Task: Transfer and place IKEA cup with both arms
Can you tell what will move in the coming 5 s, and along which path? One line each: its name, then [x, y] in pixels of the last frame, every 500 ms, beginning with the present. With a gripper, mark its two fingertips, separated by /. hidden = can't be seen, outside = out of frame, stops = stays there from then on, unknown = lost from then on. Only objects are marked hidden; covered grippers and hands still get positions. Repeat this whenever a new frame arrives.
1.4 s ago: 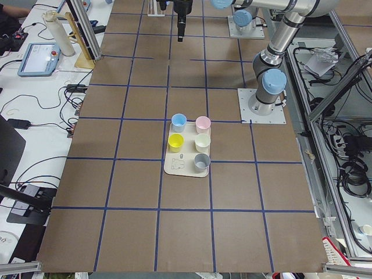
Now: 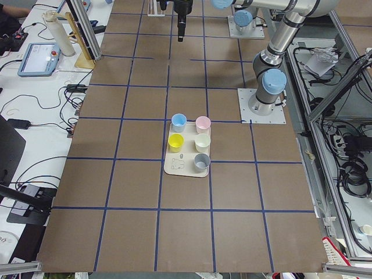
robot's left gripper: [180, 42]/[180, 29] [180, 42]/[180, 29] [180, 42]/[181, 29] [180, 42]/[181, 29] [180, 40]/[181, 26] [181, 43]/[179, 26] [179, 28]/[174, 11] [177, 18]/[172, 4] [181, 12]/outside [183, 8]/outside [183, 4]/outside

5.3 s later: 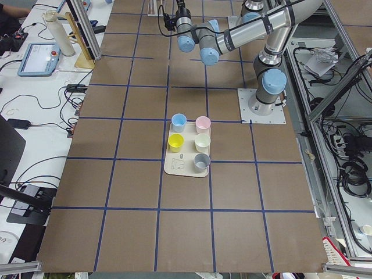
light blue plastic cup: hidden hidden hidden hidden hidden hidden [174, 8] [178, 40] [182, 72] [183, 102] [180, 130]
robot's left gripper: [183, 2]/outside outside outside outside outside outside [172, 15]/[171, 14] [174, 54]/[174, 53] [184, 84]/[183, 84] [187, 108]/[187, 107] [180, 138]/[180, 137]

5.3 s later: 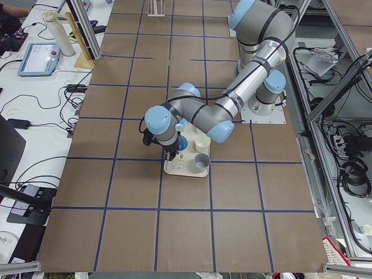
light blue plastic cup: [179, 144] [180, 155] [180, 162] [178, 164] [177, 164] stops
robot's left gripper: [177, 152]/[178, 151] [179, 168]/[179, 167] [178, 170]/[179, 169] [177, 172]/[177, 171] [176, 172]/[177, 171] [175, 174]/[178, 168] [169, 176]/[174, 162] [162, 146]/[166, 131] [160, 96]/[163, 84] [170, 61]/[171, 51] [175, 48]/[176, 38]

